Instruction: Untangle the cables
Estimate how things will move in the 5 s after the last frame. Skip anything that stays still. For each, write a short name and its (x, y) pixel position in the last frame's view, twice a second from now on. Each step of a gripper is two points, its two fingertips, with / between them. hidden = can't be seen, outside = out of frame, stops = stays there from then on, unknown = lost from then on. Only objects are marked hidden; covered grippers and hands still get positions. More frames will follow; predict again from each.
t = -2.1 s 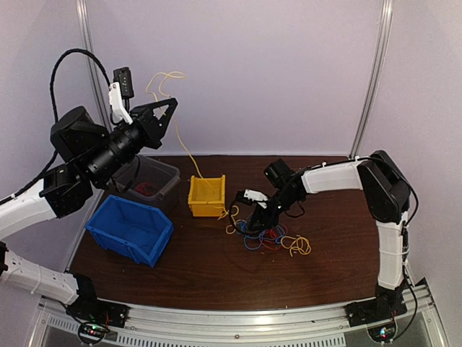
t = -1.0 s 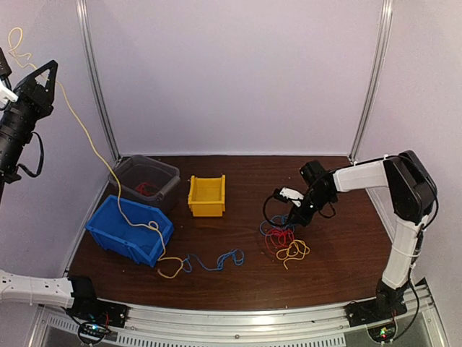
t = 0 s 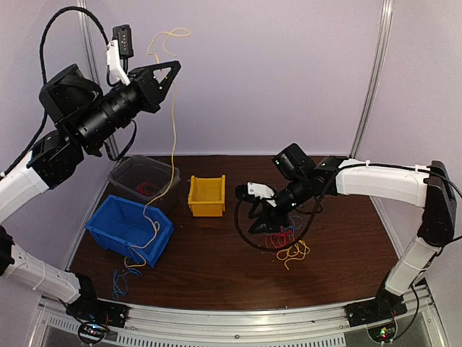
yellow cable: (173, 152) (259, 150) (284, 150) (265, 150) (245, 141) (225, 115) (206, 115) (206, 127) (207, 149) (207, 174) (207, 185)
blue cable: (123, 278) (146, 279) stops
robot's left gripper: (181, 65)/(181, 65) (276, 62)/(276, 62) (295, 96)/(295, 96) (278, 115)/(278, 115) (251, 73)/(251, 73) (225, 39)/(225, 39) (209, 47)/(209, 47) (208, 67)/(208, 67) (206, 116)/(206, 116) (215, 138)/(215, 138) (213, 153)/(213, 153)
robot's right gripper: (251, 231)/(250, 217) (296, 199)/(299, 188) (297, 200)/(300, 189) (301, 206)/(304, 193) (295, 204)/(299, 192) (307, 198)/(314, 185) (310, 196)/(317, 184) (310, 197)/(317, 185) (312, 209)/(319, 198) (309, 214)/(315, 203) (309, 214)/(315, 203)

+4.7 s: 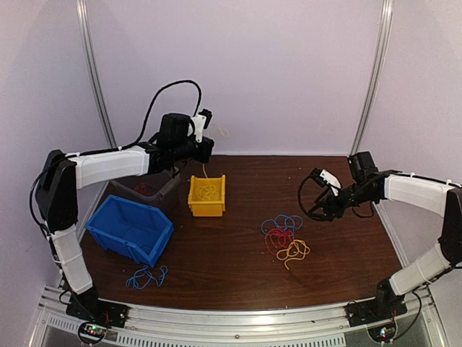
robot's left gripper: (213, 145)/(213, 145) (211, 168)/(211, 168) (208, 173)/(209, 173) (210, 176)/(210, 176) (190, 159)/(202, 162) (194, 157)/(207, 159) (203, 170)/(212, 171) (200, 175)/(208, 176) (201, 178)/(206, 179) (201, 180)/(204, 181) (207, 166)/(207, 166)
robot's right gripper: (309, 213)/(315, 203) (309, 214)/(315, 203) (310, 212)/(316, 200) (312, 211)/(318, 198) (314, 203)/(321, 190) (315, 201)/(322, 188) (316, 203)/(322, 189) stops

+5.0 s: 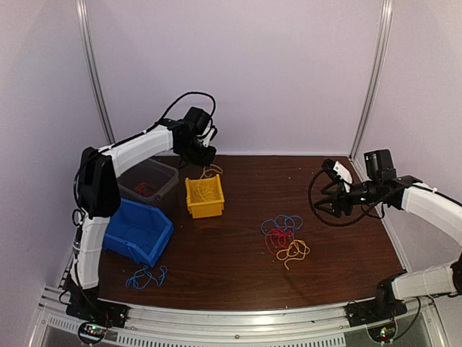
blue cable: (147, 278) (147, 278) (147, 278) (147, 278) (147, 278) (147, 278) (149, 277) (173, 267) (199, 256) (246, 234) (257, 233)
robot's left gripper: (207, 163)/(207, 163) (201, 169)/(201, 169) (197, 184)/(197, 184) (199, 186)/(207, 189) (181, 160)/(197, 164) (157, 207)/(167, 211) (162, 271)/(173, 279) (158, 280)/(165, 285) (205, 250)/(205, 250) (250, 226)/(250, 226) (260, 225)/(260, 225)
robot's right gripper: (315, 205)/(321, 192) (315, 206)/(321, 193) (315, 207)/(321, 193) (315, 207)/(321, 193) (314, 208)/(319, 193) (255, 236)/(254, 217) (272, 235)/(274, 214) (273, 235)/(275, 214) (284, 214)/(288, 195) (272, 220)/(268, 202) (263, 209)/(262, 206)

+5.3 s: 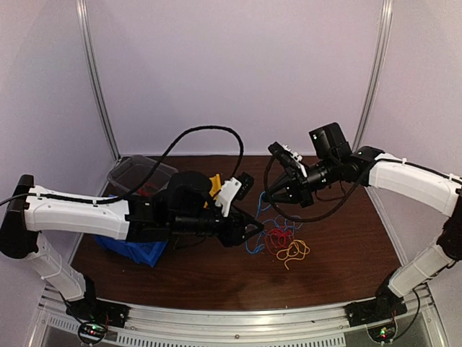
blue cable: (260, 225) (261, 213) (261, 208) (263, 205) (265, 205) (265, 205) (267, 203) (270, 179) (266, 172) (266, 210) (285, 241)
robot's left gripper: (253, 220)/(262, 227) (227, 231)/(241, 240) (249, 237)/(258, 245) (252, 233)/(258, 237) (256, 230)/(258, 232) (254, 230)/(260, 234) (259, 225)/(260, 225) (233, 229)/(233, 229) (215, 216)/(215, 216) (209, 219)/(213, 220) (218, 225)/(226, 229)
robot's right gripper: (263, 199)/(263, 199) (269, 179)/(269, 179) (270, 174)/(270, 174) (270, 172)/(270, 172) (270, 172)/(270, 172) (271, 172)/(271, 172) (272, 170)/(272, 170) (307, 114)/(307, 114) (335, 106)/(335, 106) (327, 204)/(327, 204) (332, 228)/(332, 228)

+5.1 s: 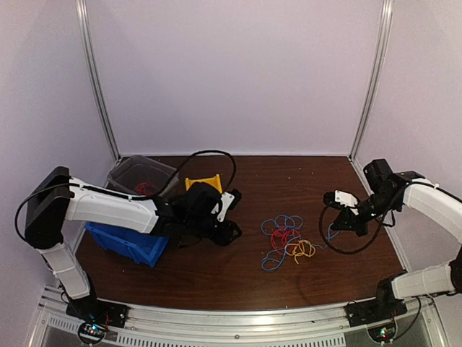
blue cable: (290, 250) (290, 250) (288, 249) (282, 247) (240, 202) (221, 195) (202, 203) (158, 209) (130, 193) (125, 205) (128, 212)
robot's left gripper: (232, 230)/(241, 234) (261, 256)/(268, 263) (265, 260)/(267, 262) (248, 250)/(248, 250) (158, 167)/(158, 167) (99, 137)/(99, 137) (99, 139)/(99, 139) (99, 142)/(99, 142) (84, 141)/(84, 141) (83, 152)/(83, 152) (96, 179)/(96, 179)
robot's right gripper: (332, 228)/(332, 228) (332, 227)/(332, 227) (331, 227)/(331, 227) (330, 226)/(330, 226) (328, 222)/(328, 222) (326, 221)/(326, 221) (307, 210)/(307, 210) (223, 208)/(223, 208) (163, 211)/(164, 210) (142, 222)/(147, 212) (190, 208)/(194, 196)

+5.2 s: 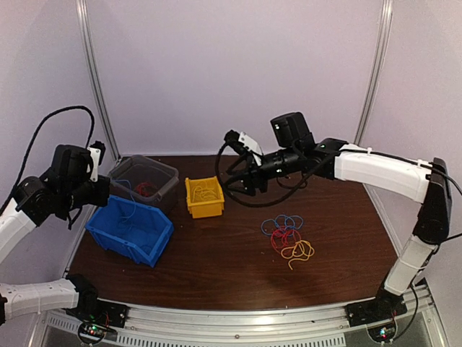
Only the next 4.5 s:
blue cable: (130, 215) (134, 223) (134, 229) stops
blue cable: (282, 224) (282, 224) (282, 224) (282, 224) (282, 224) (282, 224) (284, 220) (289, 191) (296, 164) (306, 151)
red cable: (285, 239) (285, 239) (285, 239) (285, 239) (285, 239) (285, 239) (285, 238) (288, 215) (285, 209) (284, 239)
robot's left gripper: (105, 184)/(105, 184) (115, 199)/(115, 199) (122, 222)/(122, 222) (122, 225)/(138, 223) (157, 168)/(174, 168) (241, 203)/(256, 210) (246, 205)/(260, 211) (244, 203)/(260, 209) (256, 196)/(270, 204) (263, 200)/(276, 211)
robot's right gripper: (224, 186)/(228, 172) (284, 170)/(291, 158) (287, 177)/(293, 166) (298, 183)/(304, 173) (311, 206)/(316, 198) (305, 222)/(310, 216) (301, 224)/(301, 224) (311, 151)/(311, 151) (315, 134)/(315, 134) (333, 91)/(333, 91)

